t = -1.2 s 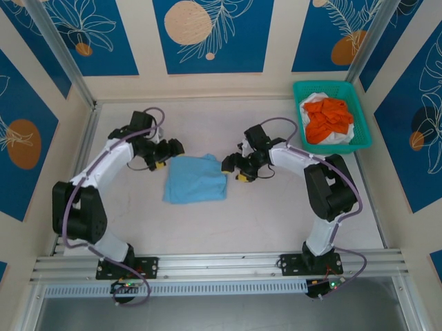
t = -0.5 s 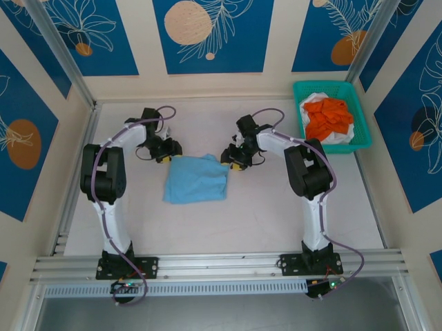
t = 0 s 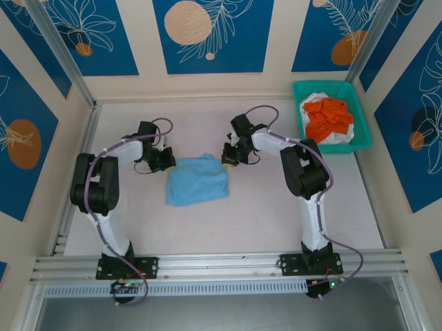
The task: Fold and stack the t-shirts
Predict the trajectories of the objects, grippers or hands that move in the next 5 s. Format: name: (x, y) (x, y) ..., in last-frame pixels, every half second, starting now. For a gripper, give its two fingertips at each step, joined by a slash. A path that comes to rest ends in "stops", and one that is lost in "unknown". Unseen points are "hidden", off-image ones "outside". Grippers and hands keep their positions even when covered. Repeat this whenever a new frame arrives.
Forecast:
folded light blue t-shirt: (198, 181) (195, 176) (192, 172) (187, 164) (181, 150) (175, 135) (157, 128) (137, 121) stops
robot's left gripper: (174, 166)/(174, 166) (163, 167)/(163, 167) (143, 169)/(156, 161) (173, 181)/(195, 171) (167, 189)/(183, 179) (164, 146)/(165, 146) (132, 126)/(132, 126) (116, 124)/(123, 122) (114, 114)/(133, 105) (132, 143)/(156, 137) (116, 165)/(141, 159)
robot's right gripper: (223, 164)/(223, 164) (206, 135)/(209, 136) (217, 144)/(227, 150) (218, 163)/(234, 169) (236, 176)/(251, 182) (247, 174)/(262, 182) (259, 169)/(275, 181) (245, 171)/(262, 182) (253, 161)/(276, 174) (284, 169)/(308, 179) (286, 162)/(310, 166)

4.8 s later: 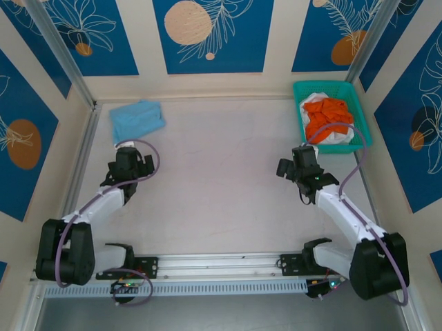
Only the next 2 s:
robot's left gripper: (120, 164)/(145, 159) (127, 160)/(151, 160) (128, 162)/(152, 162) (131, 159)/(155, 160) (133, 158)/(157, 160)
robot's right gripper: (286, 166)/(311, 171) (284, 165)/(307, 167) (277, 158)/(299, 156) (279, 151)/(301, 150) (279, 152)/(301, 150)

